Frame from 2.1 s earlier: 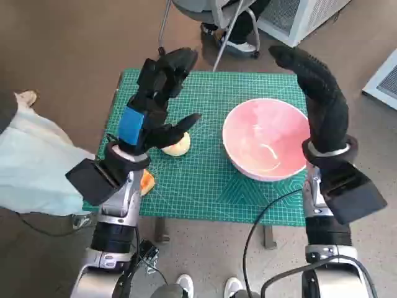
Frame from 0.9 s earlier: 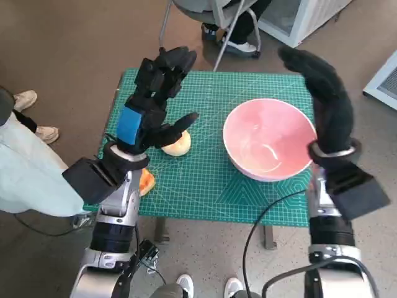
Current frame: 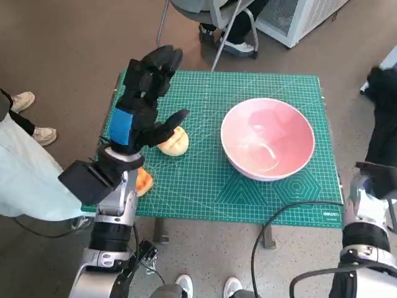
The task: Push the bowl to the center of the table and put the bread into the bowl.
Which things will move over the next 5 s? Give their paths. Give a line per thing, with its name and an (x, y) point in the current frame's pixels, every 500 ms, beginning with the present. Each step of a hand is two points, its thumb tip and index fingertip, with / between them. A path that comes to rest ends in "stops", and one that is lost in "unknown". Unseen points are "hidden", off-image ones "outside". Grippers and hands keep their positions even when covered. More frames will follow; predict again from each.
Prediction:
pink bowl: (268, 140) (268, 140) (263, 140) (254, 142) (242, 141) (236, 140) stops
left robot hand: (187, 111)/(181, 51) (184, 111)/(176, 52) (176, 114)/(166, 54) (166, 117)/(154, 57) (158, 120)/(145, 63) (143, 130)/(132, 73) (122, 148)/(120, 90) (111, 167)/(126, 112) (119, 181)/(142, 135) (120, 183)/(147, 148) (121, 185)/(151, 159)
right robot hand: (396, 84)/(374, 70) (378, 105)/(351, 95) (359, 109)/(331, 103) (342, 108)/(314, 101) (326, 105)/(298, 99) (326, 92)/(298, 86) (336, 72)/(296, 58) (331, 73)/(267, 42) (323, 93)/(255, 55) (326, 94)/(257, 56) (328, 95)/(259, 56)

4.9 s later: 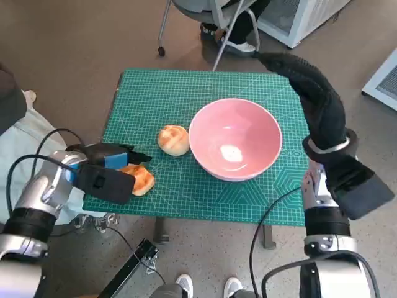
long ridged bread loaf: (133, 173) (133, 170) (140, 150) (162, 107) (207, 104) (228, 115) (234, 122) (230, 146) (228, 153) stops
left robot hand: (121, 186)/(151, 158) (122, 180)/(150, 159) (125, 161)/(159, 138) (145, 115)/(184, 86) (189, 111)/(228, 86) (211, 121)/(246, 95) (211, 128)/(247, 86) (194, 122)/(228, 66) (170, 123)/(198, 68) (162, 130)/(186, 81) (162, 140)/(185, 98)
right robot hand: (328, 95)/(258, 56) (331, 96)/(261, 58) (331, 96)/(261, 58) (331, 96)/(263, 58) (335, 97)/(267, 58) (339, 100)/(271, 61) (345, 103)/(276, 62) (348, 103)/(279, 62) (347, 104)/(277, 63) stops

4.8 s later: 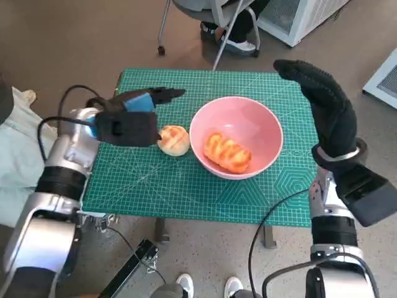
round bread bun: (174, 140) (174, 140) (172, 140) (167, 139) (162, 137) (184, 127) (212, 113) (233, 121) (240, 130) stops
left robot hand: (161, 137)/(184, 91) (165, 144)/(187, 107) (166, 147)/(187, 119) (161, 147)/(182, 124) (156, 146)/(177, 129) (177, 137)/(201, 118) (204, 127)/(233, 102) (219, 131)/(250, 97) (226, 131)/(252, 80) (223, 107)/(231, 40) (208, 102)/(203, 36)
right robot hand: (347, 104)/(275, 63) (349, 104)/(277, 63) (351, 104)/(278, 63) (352, 104)/(279, 63) (353, 104)/(280, 63) (353, 104)/(279, 63) (352, 104)/(278, 63) (353, 104)/(279, 63) (357, 103)/(280, 62) (364, 100)/(282, 58) (368, 93)/(284, 48)

